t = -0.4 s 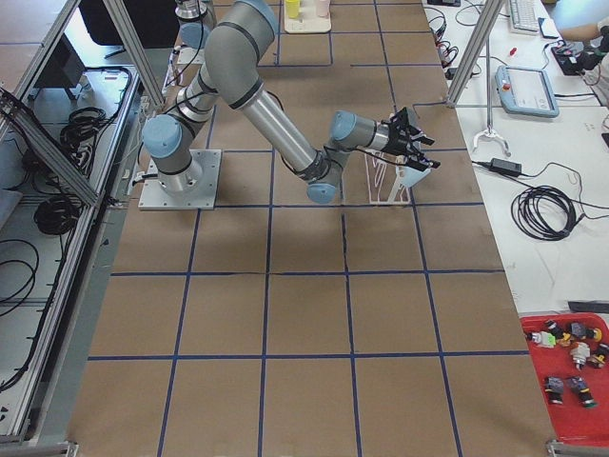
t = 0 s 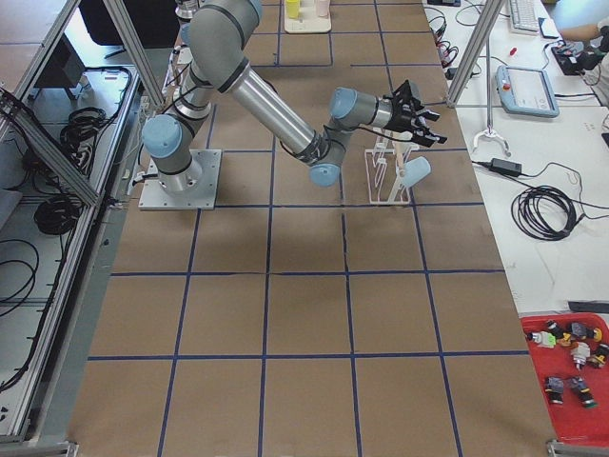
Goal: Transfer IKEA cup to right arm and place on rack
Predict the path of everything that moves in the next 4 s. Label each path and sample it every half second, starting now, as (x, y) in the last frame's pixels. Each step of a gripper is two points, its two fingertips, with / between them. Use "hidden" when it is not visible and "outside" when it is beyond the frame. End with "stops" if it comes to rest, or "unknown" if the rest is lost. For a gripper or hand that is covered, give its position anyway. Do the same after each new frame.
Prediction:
robot's right gripper: (439, 121)/(446, 142) (429, 96)/(437, 118) (402, 76)/(407, 98) (362, 62)/(364, 81) (332, 54)/(334, 72) (328, 57)/(329, 76) stops

